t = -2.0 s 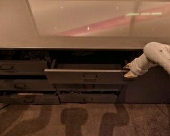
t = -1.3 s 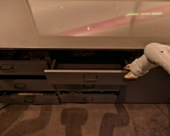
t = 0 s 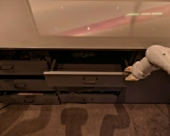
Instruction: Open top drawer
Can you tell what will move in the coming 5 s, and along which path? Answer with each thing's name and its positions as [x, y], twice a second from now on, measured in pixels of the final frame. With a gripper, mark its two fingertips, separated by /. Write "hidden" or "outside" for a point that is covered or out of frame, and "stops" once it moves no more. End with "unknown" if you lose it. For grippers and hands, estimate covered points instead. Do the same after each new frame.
robot gripper: [124, 71]/[125, 79] [124, 71]/[126, 79] [126, 72]/[127, 78] [126, 72]/[127, 78] [126, 74]/[127, 76] [126, 73]/[126, 76] [125, 72]/[126, 75] [124, 67]/[124, 69] [124, 68]/[124, 70] [123, 69]/[124, 71] [123, 70]/[124, 72]

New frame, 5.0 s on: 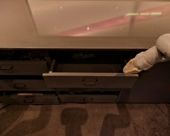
grey drawer with metal handle: [90, 72] [90, 72] [90, 72] [90, 72] [90, 72] [90, 72] [90, 73] [90, 78] [90, 81] [90, 82] [91, 84]
green chip bag: [83, 54] [83, 54] [83, 54] [83, 54] [83, 54] [83, 54] [83, 54] [83, 60] [83, 62] [83, 64] [83, 65]
robot gripper: [123, 70]/[124, 72] [123, 68]/[123, 70] [123, 69]/[124, 71] [124, 70]/[125, 71] [124, 69]/[124, 71] [125, 70]/[125, 72] [124, 67]/[125, 74] [127, 62]/[128, 82] [129, 62]/[129, 86] [129, 63]/[129, 89] [129, 65]/[129, 91]

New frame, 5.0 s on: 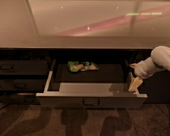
grey drawer with metal handle: [91, 84] [91, 84] [91, 84] [91, 84] [91, 84] [91, 84] [91, 86] [91, 89] [91, 90] [91, 91] [91, 99]
green chip bag: [83, 65] [83, 65] [83, 65] [83, 66] [83, 66] [83, 66] [82, 67] [82, 69] [82, 71] [82, 71] [82, 79]
robot gripper: [129, 65]/[129, 91] [129, 65]/[129, 91] [129, 66]/[129, 91] [129, 66]/[129, 92] [129, 66]/[129, 92] [129, 67]/[129, 92] [128, 70]/[130, 96] [127, 72]/[130, 100] [126, 73]/[129, 102] [124, 76]/[127, 103] [123, 83]/[127, 112]

